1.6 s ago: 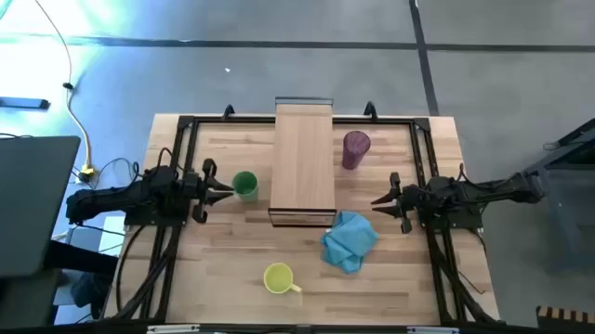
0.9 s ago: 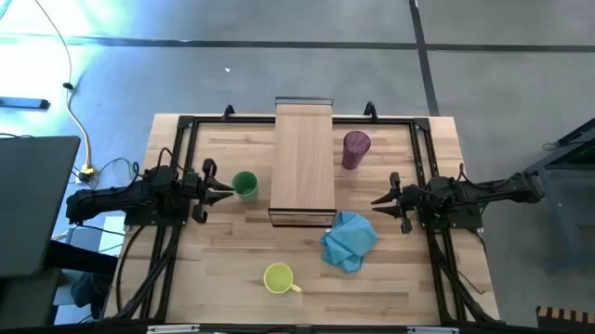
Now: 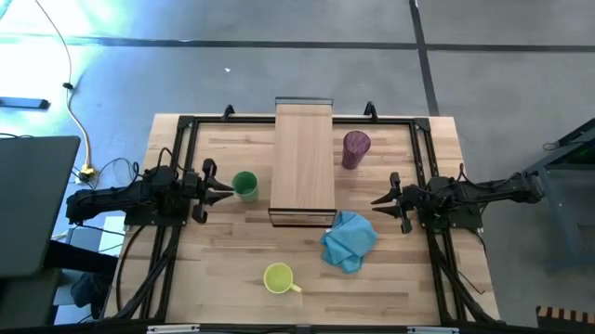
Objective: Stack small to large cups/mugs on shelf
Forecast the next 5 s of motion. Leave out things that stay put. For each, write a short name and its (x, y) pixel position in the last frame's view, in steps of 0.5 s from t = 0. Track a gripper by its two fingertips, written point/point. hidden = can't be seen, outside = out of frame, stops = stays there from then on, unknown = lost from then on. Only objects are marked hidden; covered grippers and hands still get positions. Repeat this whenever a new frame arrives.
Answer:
robot's left gripper: (234, 191)/(233, 194) (234, 191)/(233, 194) (234, 191)/(233, 194) (227, 191)/(226, 195) (221, 206)/(219, 208) (218, 228)/(215, 231) (222, 229)/(219, 232) stops
robot's right gripper: (371, 208)/(370, 204) (374, 215)/(372, 211) (374, 214)/(372, 210) (386, 201)/(383, 197) (381, 199)/(380, 195) (365, 220)/(364, 215) (327, 235)/(325, 230) (299, 269)/(296, 265) (279, 275)/(276, 272) (268, 283)/(265, 281) (266, 280)/(263, 277)

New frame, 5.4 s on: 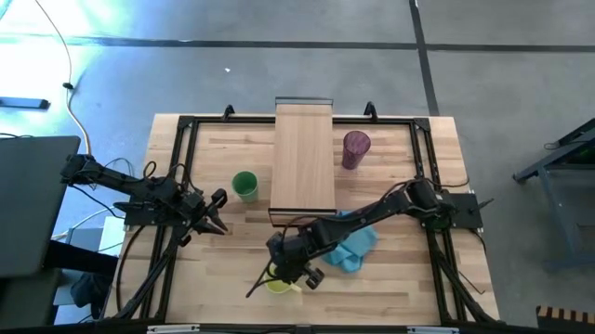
yellow mug: (281, 278) (281, 278) (281, 278) (282, 278) (284, 272) (284, 264) (285, 251) (290, 229) (298, 202) (306, 175) (308, 167)
robot's right gripper: (285, 274)/(282, 271) (292, 284)/(288, 281) (292, 282)/(289, 279) (293, 282)/(289, 279) (292, 277)/(291, 276) (289, 271)/(289, 271) (290, 267)/(290, 267) (299, 240)/(299, 240) (308, 202)/(308, 202) (313, 175)/(313, 175) (313, 180)/(313, 180)

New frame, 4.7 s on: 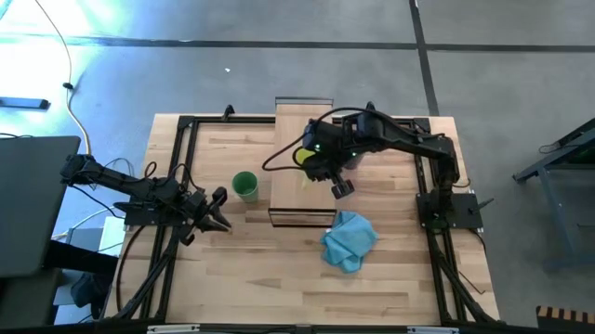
yellow mug: (310, 164) (307, 169) (304, 173) (303, 176) (303, 179) (302, 184) (301, 186) (302, 182) stops
robot's right gripper: (313, 175)/(313, 175) (313, 181)/(313, 181) (309, 183)/(309, 183) (309, 184)/(309, 184) (308, 187)/(308, 187) (308, 191)/(308, 191) (305, 193)/(305, 193) (305, 187)/(305, 187) stops

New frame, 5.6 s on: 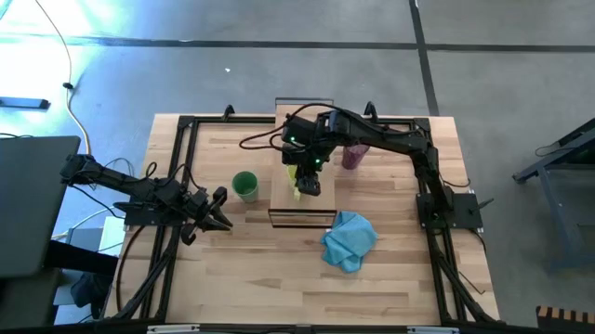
robot's right gripper: (296, 185)/(296, 178) (292, 180)/(295, 172) (291, 178)/(294, 171) (286, 177)/(290, 167) (289, 183)/(293, 174) (297, 185)/(297, 184) (306, 195)/(306, 194) (307, 200)/(305, 193) (303, 197)/(303, 189) (303, 199)/(303, 192) (306, 198)/(306, 198)

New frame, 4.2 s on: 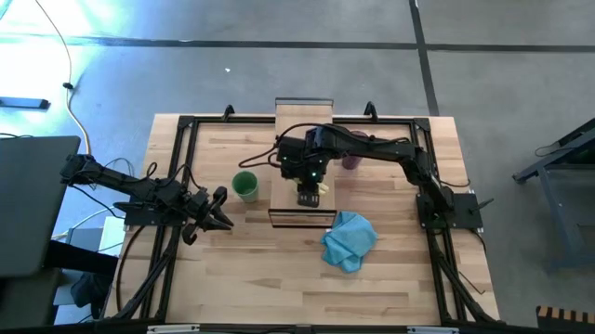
robot's right gripper: (303, 196)/(304, 188) (304, 200)/(304, 196) (307, 199)/(306, 199) (308, 204)/(308, 204) (308, 203)/(308, 203) (308, 203)/(308, 202) (308, 201)/(308, 201) stops

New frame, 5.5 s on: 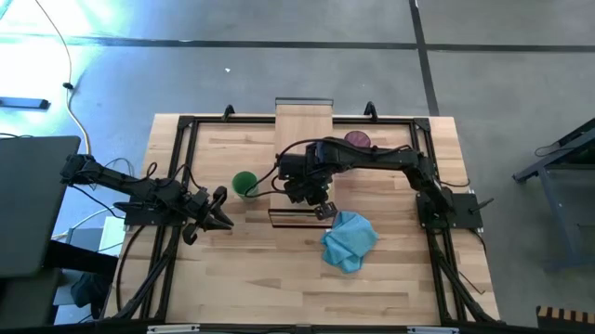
robot's left gripper: (233, 227)/(231, 229) (233, 227)/(231, 229) (233, 227)/(231, 229) (233, 227)/(231, 229) (235, 224)/(233, 226) (239, 212)/(238, 215) (234, 188)/(234, 191) (228, 178)/(229, 181) (224, 175)/(225, 178) (224, 168)/(226, 170) (234, 163)/(237, 167)
robot's right gripper: (309, 202)/(308, 199) (310, 204)/(307, 198) (310, 205)/(306, 197) (310, 202)/(306, 192) (354, 209)/(348, 198) (404, 187)/(398, 174) (394, 162)/(392, 148) (399, 157)/(398, 144) (407, 159)/(407, 147) (390, 171)/(390, 160) (391, 176)/(390, 164)

